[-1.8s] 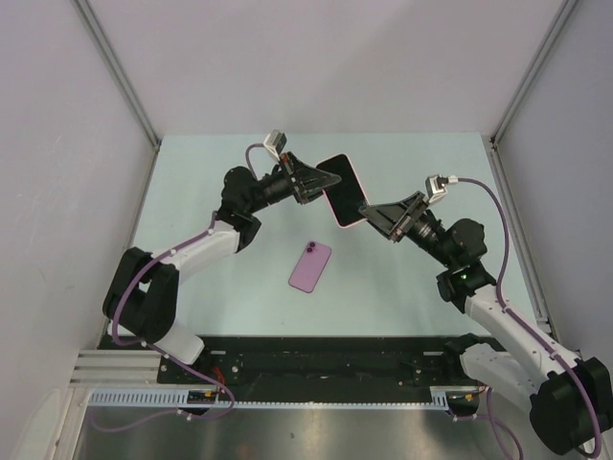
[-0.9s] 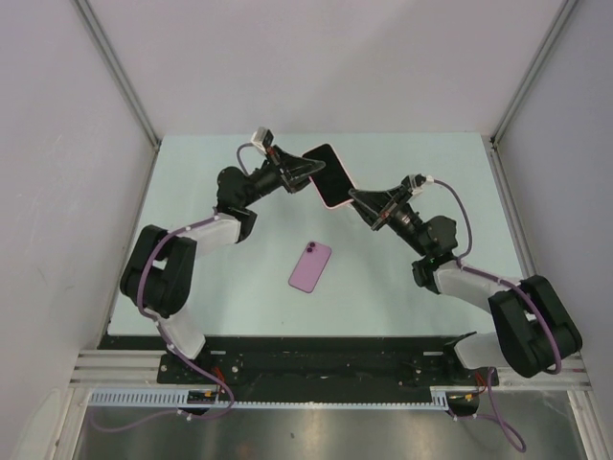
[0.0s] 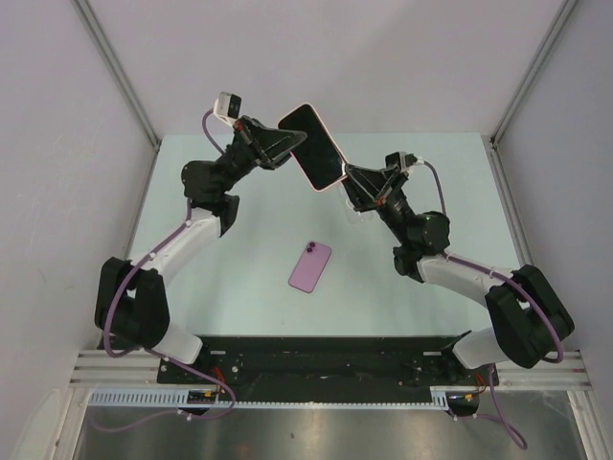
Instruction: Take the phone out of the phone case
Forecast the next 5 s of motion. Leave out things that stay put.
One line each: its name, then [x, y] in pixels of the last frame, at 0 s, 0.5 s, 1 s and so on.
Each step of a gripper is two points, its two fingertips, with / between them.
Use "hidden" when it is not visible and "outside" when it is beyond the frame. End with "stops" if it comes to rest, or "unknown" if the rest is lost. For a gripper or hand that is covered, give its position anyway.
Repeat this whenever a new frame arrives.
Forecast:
black phone: [313, 148] [306, 136] [303, 129] [303, 132] [308, 140] [322, 161] [328, 178] [336, 198] [349, 206] [385, 203] [396, 226]
pink phone case: [313, 148] [306, 136] [303, 129] [304, 132] [309, 140] [322, 161] [328, 178] [336, 198] [349, 206] [386, 203] [398, 226]
robot's left gripper: [309, 134]/[307, 133] [300, 123]/[298, 123] [297, 116]/[295, 116] [298, 114]/[296, 114] [306, 126]/[304, 127] [321, 143]/[320, 143] [332, 164]/[331, 163] [342, 190]/[341, 187] [351, 220]/[351, 209] [338, 221]/[350, 214] [325, 227]/[345, 223]
robot's right gripper: [340, 167]/[339, 167] [337, 157]/[335, 158] [336, 151]/[334, 152] [336, 147]/[334, 148] [344, 160]/[343, 160] [337, 182]/[337, 182] [323, 200]/[323, 200] [333, 221]/[333, 221] [340, 226]/[340, 227] [382, 217]/[383, 218] [396, 245]/[399, 245]

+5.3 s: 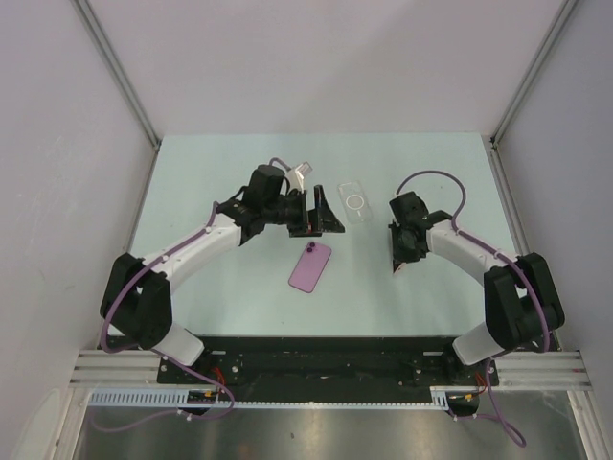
black phone: [395, 247] [391, 244] [391, 244] [390, 244] [389, 242] [376, 238] [361, 239] [355, 245] [359, 251] [360, 257] [353, 260]
pink phone case: [397, 247] [393, 244] [393, 244] [393, 244] [392, 243] [379, 239] [365, 239] [360, 245] [366, 249] [378, 249] [415, 241]
robot's left gripper: [322, 233]/[344, 229] [326, 239]/[348, 235] [327, 239]/[349, 236] [332, 247]/[354, 243] [336, 254]/[359, 252] [342, 258]/[365, 255] [342, 259]/[367, 259] [340, 257]/[363, 261] [330, 259]/[354, 275] [341, 252]/[364, 270] [319, 235]/[346, 246]
robot's right gripper: [399, 261]/[402, 261] [396, 258]/[399, 257] [395, 260]/[396, 260] [392, 260]/[397, 260] [392, 261]/[396, 262] [372, 250]/[372, 250] [351, 255]/[365, 257] [358, 260]/[359, 260] [365, 262]/[366, 262] [371, 265]/[372, 265] [411, 254]/[411, 254]

